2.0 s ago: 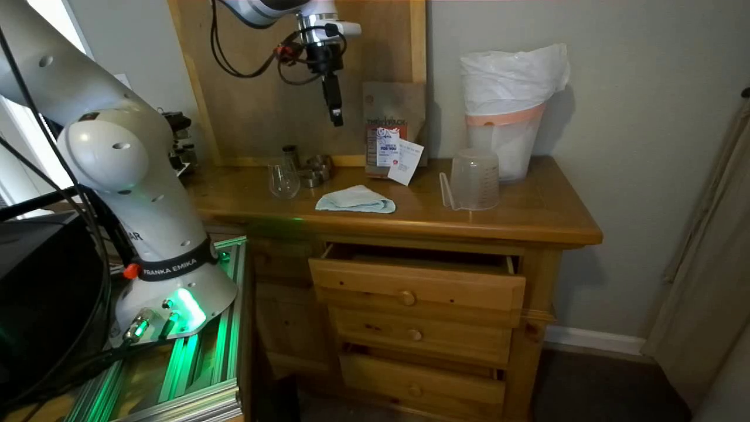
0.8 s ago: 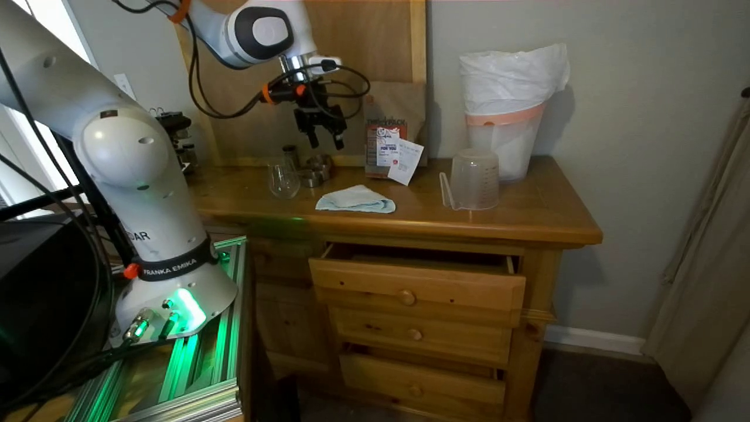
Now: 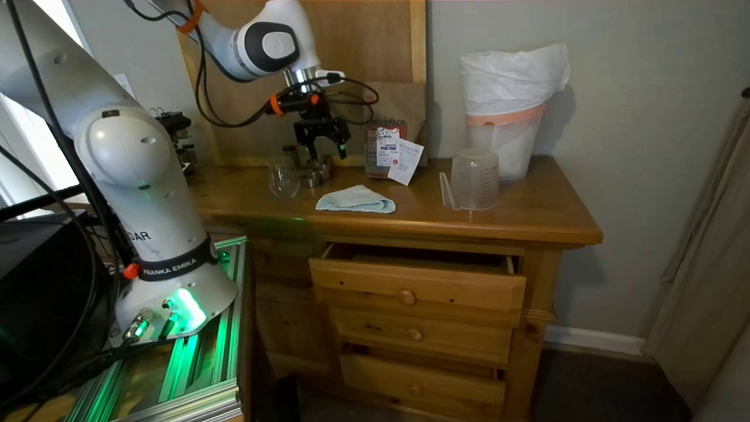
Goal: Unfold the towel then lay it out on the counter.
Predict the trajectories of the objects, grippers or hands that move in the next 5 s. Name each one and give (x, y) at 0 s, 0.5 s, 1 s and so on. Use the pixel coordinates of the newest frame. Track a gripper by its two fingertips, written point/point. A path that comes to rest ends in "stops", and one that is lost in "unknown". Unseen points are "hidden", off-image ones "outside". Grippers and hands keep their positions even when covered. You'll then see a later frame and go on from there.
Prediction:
light blue towel: (356, 200) (356, 200) (356, 200) (356, 200) (356, 200) (356, 200) (356, 199) (360, 198) (364, 196) (376, 195) (378, 198)
gripper: (344, 158)/(317, 160) (347, 181)/(320, 180) (347, 182)/(318, 182) (346, 190)/(316, 190) (339, 201)/(318, 200) (334, 201)/(330, 201) (344, 191)/(343, 191) (375, 168)/(374, 168) (390, 163)/(389, 163) (405, 165)/(404, 166) (415, 169)/(409, 171)

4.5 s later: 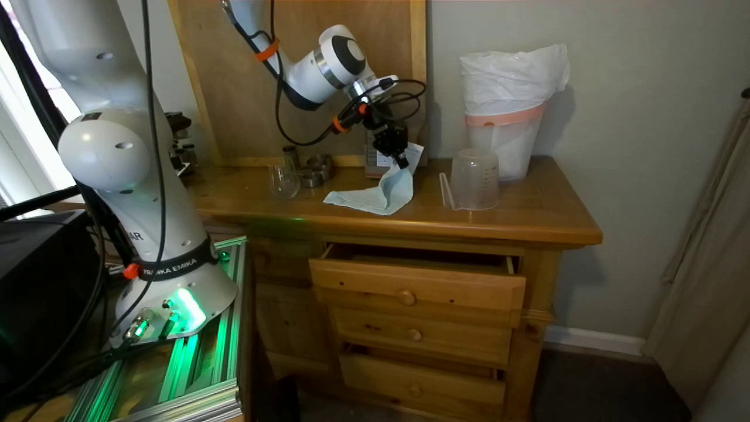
gripper: (406, 166)/(405, 166) (416, 169)/(410, 171) (422, 164)/(409, 167) (399, 185)/(385, 180) (386, 196)/(374, 186) (378, 201)/(369, 190) (380, 203)/(371, 192) (383, 207)/(375, 195) (384, 208)/(378, 198) stops

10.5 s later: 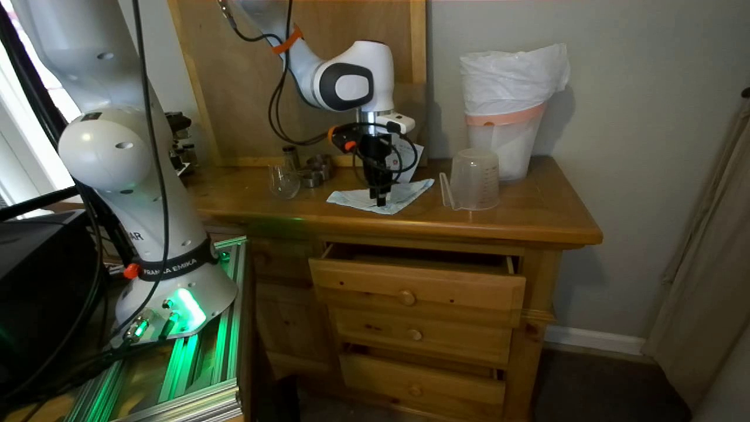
light blue towel: (381, 198) (381, 198) (381, 198) (381, 197) (381, 196) (381, 193) (374, 189) (368, 186) stops
gripper: (382, 205)/(375, 198) (379, 206)/(377, 204) (381, 205)/(379, 203) (382, 201)/(381, 201) (381, 188)/(380, 188) (373, 175)/(372, 174) (355, 164)/(354, 164) (345, 162)/(344, 162) (344, 167)/(337, 164) (355, 163)/(341, 155) (369, 175)/(361, 170)

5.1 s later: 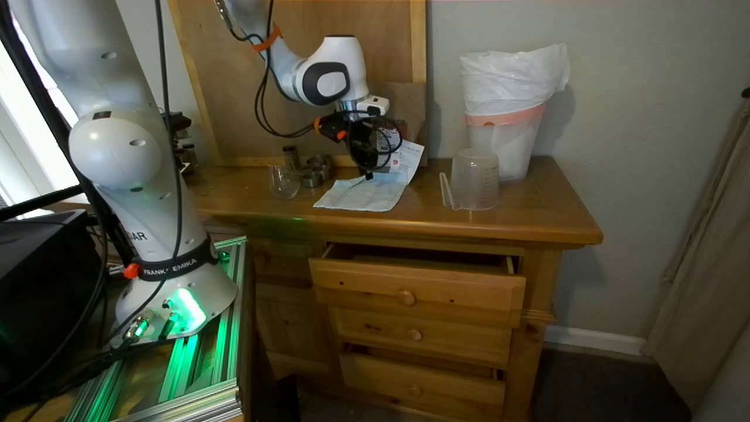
gripper: (370, 179)/(364, 175) (376, 187)/(375, 187) (373, 197)/(372, 196) (377, 202)/(376, 202) (382, 204)/(381, 203) (385, 208)/(384, 208) (387, 206)/(382, 204) (381, 185)/(367, 180) (357, 186)/(343, 175) stops

